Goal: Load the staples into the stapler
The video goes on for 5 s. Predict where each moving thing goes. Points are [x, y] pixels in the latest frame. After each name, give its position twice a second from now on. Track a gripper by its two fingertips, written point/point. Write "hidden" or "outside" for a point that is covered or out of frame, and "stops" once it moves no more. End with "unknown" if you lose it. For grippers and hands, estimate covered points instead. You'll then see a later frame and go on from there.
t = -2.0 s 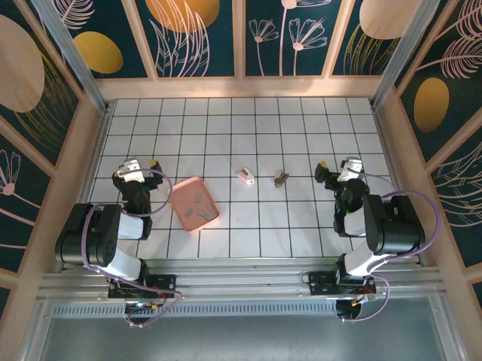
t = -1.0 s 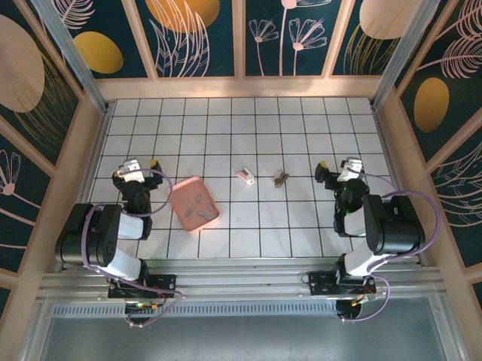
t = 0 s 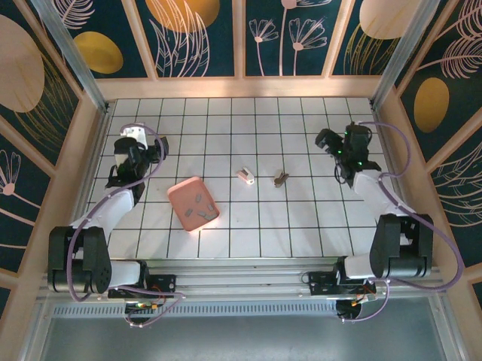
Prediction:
brown mini stapler: [281, 179] [281, 179] [281, 179] [281, 179] [252, 159] [231, 147] [224, 146] [222, 146] [222, 148] [224, 151] [225, 156]
robot's left gripper: [139, 139]/[160, 138] [144, 146]/[164, 145] [146, 146]/[166, 145] [148, 147]/[167, 145] [167, 130]/[182, 131] [197, 128]/[210, 133] [212, 136]/[222, 141] [218, 139]/[221, 141] [222, 143]/[223, 144] [226, 152]/[226, 153] [227, 155]/[227, 157]
robot's right gripper: [324, 136]/[345, 150] [277, 167]/[298, 177] [274, 175]/[287, 181] [276, 178]/[282, 181] [252, 158]/[258, 157] [226, 152]/[231, 148] [219, 151]/[224, 147] [218, 149]/[222, 144] [231, 157]/[242, 146] [233, 166]/[241, 150] [229, 169]/[231, 156]

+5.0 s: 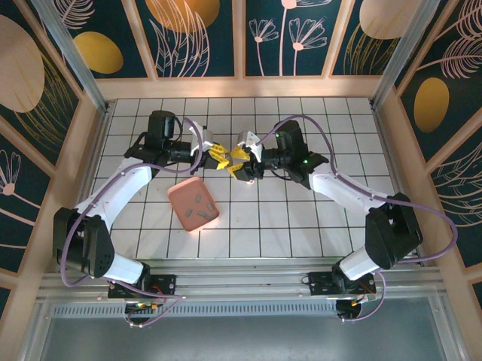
brown mini stapler: [225, 156] [225, 157] [227, 166] [230, 176] [231, 184] [229, 182] [226, 178] [224, 174] [225, 174] stops
robot's left gripper: [227, 155]/[227, 157] [227, 156]/[227, 158] [221, 148]/[224, 168] [220, 172]/[220, 190] [224, 177]/[223, 191] [225, 177]/[224, 185] [226, 176]/[226, 181] [220, 171]/[220, 174] [219, 171]/[219, 174] [220, 171]/[220, 174] [224, 171]/[223, 174]
robot's right gripper: [229, 169]/[231, 156] [229, 167]/[229, 161] [240, 174]/[241, 169] [244, 187]/[245, 181] [237, 190]/[237, 184] [232, 186]/[232, 181] [231, 184]/[232, 178] [239, 182]/[245, 170] [229, 174]/[237, 170] [236, 176]/[243, 176] [245, 182]/[253, 179]

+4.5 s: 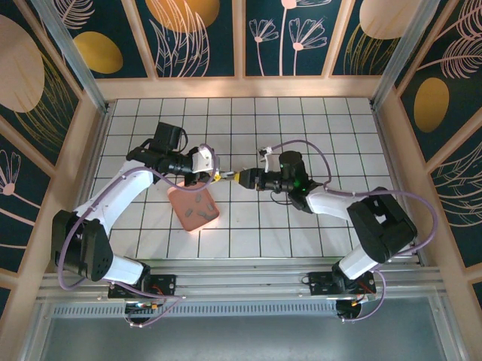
brown mini stapler: [226, 175] [228, 175] [230, 175] [231, 175] hidden hidden hidden [297, 180] stops
robot's left gripper: [220, 171]/[220, 174] [224, 171]/[223, 174] [224, 171]/[224, 175] [225, 172]/[225, 175] [220, 152]/[225, 173] [198, 148]/[216, 156] [194, 150]/[213, 156] [191, 152]/[212, 155] [177, 160]/[197, 155] stops
robot's right gripper: [236, 176]/[242, 176] [244, 182]/[253, 179] [233, 184]/[241, 168] [225, 183]/[228, 172] [244, 178]/[247, 174] [287, 177]/[292, 178] [292, 179]/[302, 181] [279, 165]/[292, 164] [241, 176]/[256, 167] [240, 180]/[251, 173] [246, 181]/[251, 177]

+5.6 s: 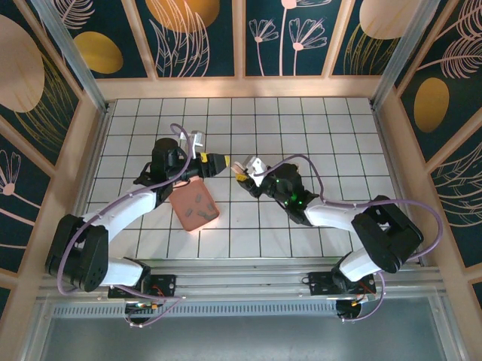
pink and white mini stapler: [240, 168] [237, 162] [238, 160] [235, 166] [233, 171] [233, 173] [233, 175] [233, 178] [236, 179] [251, 175] [265, 171]
robot's left gripper: [217, 157]/[228, 158] [228, 158]/[236, 160] [235, 159]/[239, 160] [236, 157]/[237, 158] [232, 167]/[232, 170] [230, 169]/[230, 172] [230, 170]/[231, 173] [231, 170]/[231, 172] [234, 172]/[234, 174] [235, 174]/[234, 177] [214, 148]/[230, 164]
robot's right gripper: [238, 173]/[242, 167] [234, 167]/[239, 160] [235, 165]/[240, 159] [237, 172]/[248, 158] [241, 168]/[252, 158] [238, 169]/[247, 164] [249, 178]/[259, 176] [254, 174]/[264, 164] [236, 185]/[242, 169] [234, 184]/[236, 177] [258, 175]/[263, 172]

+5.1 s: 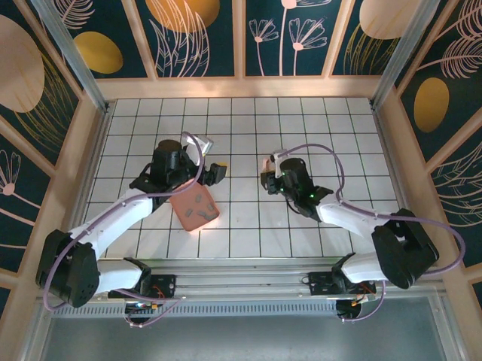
pink and white mini stapler: [267, 170] [277, 180] stops
pink tray: [194, 204] [194, 204] [194, 204] [194, 204] [194, 204] [196, 203] [207, 202] [218, 200] [225, 199] stops
strip of staples: [198, 199] [198, 199] [198, 199] [198, 199] [198, 199] [200, 198] [211, 196] [222, 194] [229, 193] hidden hidden
robot's left gripper: [208, 152]/[226, 164] [195, 159]/[215, 163] [195, 162]/[215, 164] [193, 164]/[214, 166] [184, 172]/[206, 169] [166, 204]/[184, 192] [181, 206]/[197, 193] [199, 204]/[213, 192] [196, 193]/[212, 181] [170, 190]/[185, 175] [171, 191]/[186, 176]
robot's right gripper: [264, 174]/[269, 173] [275, 179]/[281, 180] [276, 180]/[282, 182] [274, 175]/[285, 177] [260, 171]/[272, 173] [240, 173]/[251, 173] [239, 171]/[250, 171] [237, 167]/[248, 168] [230, 174]/[241, 177] [219, 192]/[231, 195] [221, 194]/[232, 196]

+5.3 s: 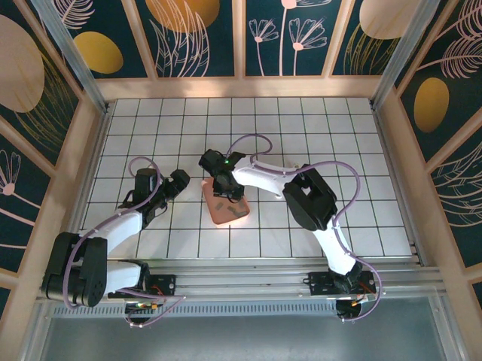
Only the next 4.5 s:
robot's left gripper: [171, 191]/[185, 176] [171, 191]/[185, 176] [171, 190]/[186, 176] [176, 187]/[193, 178] [183, 181]/[200, 181] [183, 161]/[200, 173] [191, 176]/[203, 192] [193, 178]/[204, 194] [194, 178]/[204, 194] [193, 168]/[204, 185]
robot's right gripper: [223, 194]/[234, 195] [226, 190]/[231, 191] [227, 186]/[232, 186] [255, 197]/[259, 198] [277, 219]/[281, 220] [275, 211]/[284, 213] [275, 216]/[284, 217] [276, 218]/[283, 218] [277, 218]/[282, 218] [277, 201]/[282, 201]

